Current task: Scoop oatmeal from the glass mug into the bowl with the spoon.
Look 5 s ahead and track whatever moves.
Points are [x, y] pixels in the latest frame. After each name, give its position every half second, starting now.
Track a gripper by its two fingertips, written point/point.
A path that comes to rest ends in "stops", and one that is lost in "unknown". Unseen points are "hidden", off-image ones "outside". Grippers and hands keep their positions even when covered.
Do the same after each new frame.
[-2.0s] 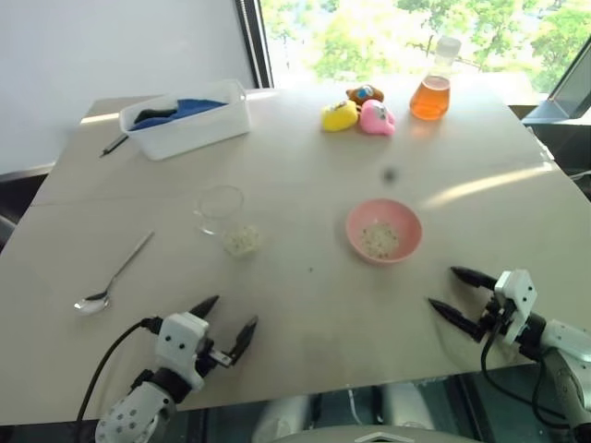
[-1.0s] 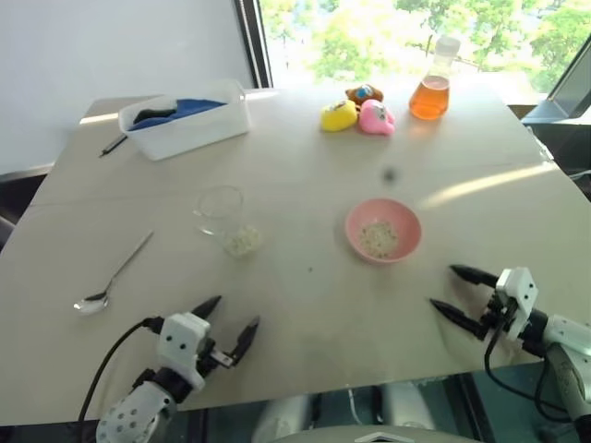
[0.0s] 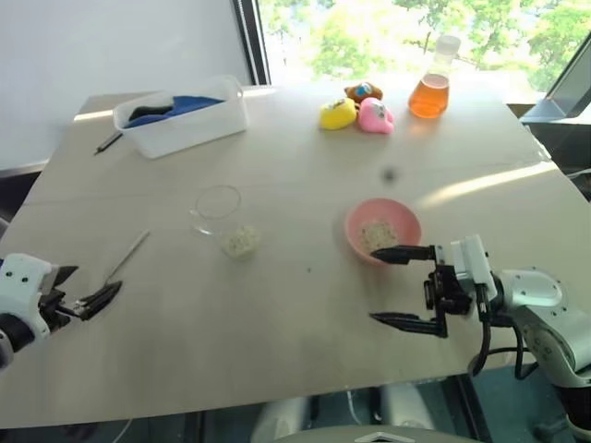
metal spoon: [112, 277] [108, 280] [109, 307] [192, 322] [296, 283] [303, 277] [306, 274] [311, 264] [314, 252] [317, 240] [318, 226]
glass mug: [225, 221] [223, 222] [211, 228] [224, 221] [224, 221] [222, 221] [220, 222] stops
left gripper: [78, 267]/[122, 281] [111, 277]/[130, 286] [110, 306]/[114, 310] [195, 318]/[198, 323] [295, 281]/[298, 285] [296, 274]/[303, 283] [292, 268]/[303, 282] [265, 258]/[289, 282] [230, 239]/[255, 258] [195, 220]/[221, 234] [182, 210]/[205, 218]
right gripper: [369, 254]/[368, 315] [368, 249]/[366, 308] [368, 245]/[365, 304] [360, 250]/[357, 304] [332, 242]/[312, 262] [327, 237]/[311, 247] [324, 234]/[315, 239] [330, 222]/[326, 224] [334, 210]/[330, 211] [338, 198]/[334, 199] [339, 184]/[335, 186]

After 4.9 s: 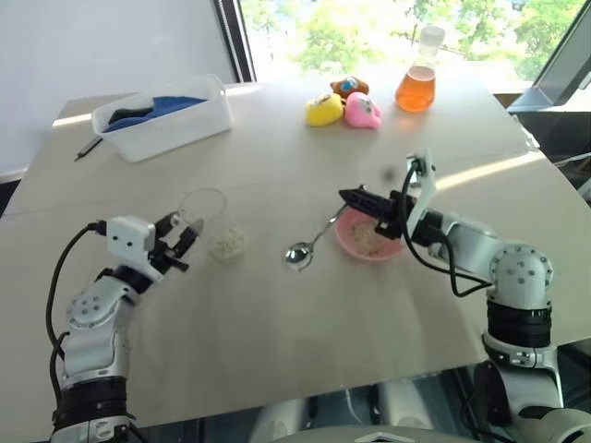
metal spoon: [320, 232] [306, 205] [291, 179] [275, 196] [273, 210] [278, 195] [291, 182] [298, 177] [306, 180] [316, 177] [319, 174]
glass mug: [213, 223] [230, 222] [247, 220] [262, 218] [264, 216] [269, 218] [274, 215] [277, 213] [284, 212] [293, 211] [296, 211]
left gripper: [178, 211]/[202, 220] [199, 204]/[215, 211] [221, 197]/[228, 202] [240, 190]/[245, 195] [244, 191]/[249, 195] [247, 190]/[252, 195] [252, 187]/[258, 192] [257, 185]/[261, 190] [263, 185]/[268, 190] [271, 185]/[276, 189] [273, 185]/[278, 189]
right gripper: [343, 190]/[338, 192] [327, 159]/[322, 161] [311, 129]/[306, 130] [275, 154]/[270, 159] [266, 180]/[262, 185] [279, 156]/[274, 159] [298, 136]/[292, 138] [307, 129]/[302, 131] [326, 130]/[321, 132] [346, 124]/[341, 127] [354, 121]/[349, 123]

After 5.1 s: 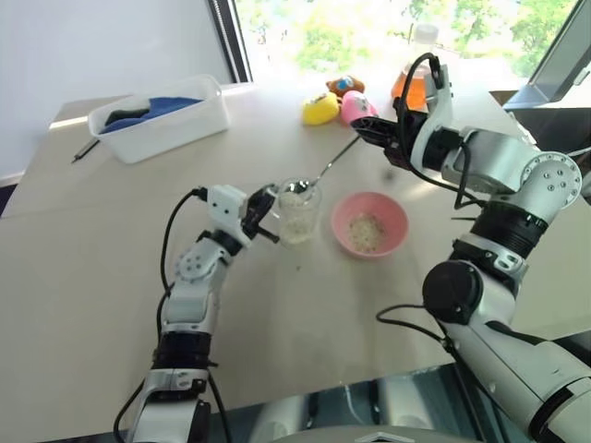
metal spoon: [319, 174] [323, 171] [326, 170] [357, 180] [388, 190] [387, 191] [381, 184] [330, 137] [308, 186] [299, 213] [301, 213]
left gripper: [272, 185]/[277, 189] [272, 185]/[276, 188] [272, 184]/[276, 188] [271, 184]/[275, 188] [270, 184]/[274, 188] [270, 184]/[274, 188] [270, 184]/[274, 188] [268, 185]/[272, 189] [266, 187]/[272, 192] [263, 189]/[269, 194] [246, 201]/[265, 212]
right gripper: [355, 121]/[350, 124] [367, 118]/[362, 121] [371, 121]/[367, 124] [401, 134]/[397, 137] [432, 148]/[427, 151] [415, 142]/[409, 144] [399, 137]/[394, 140] [370, 71]/[365, 74] [326, 136]/[320, 138] [335, 102]/[323, 107] [376, 125]/[361, 132]

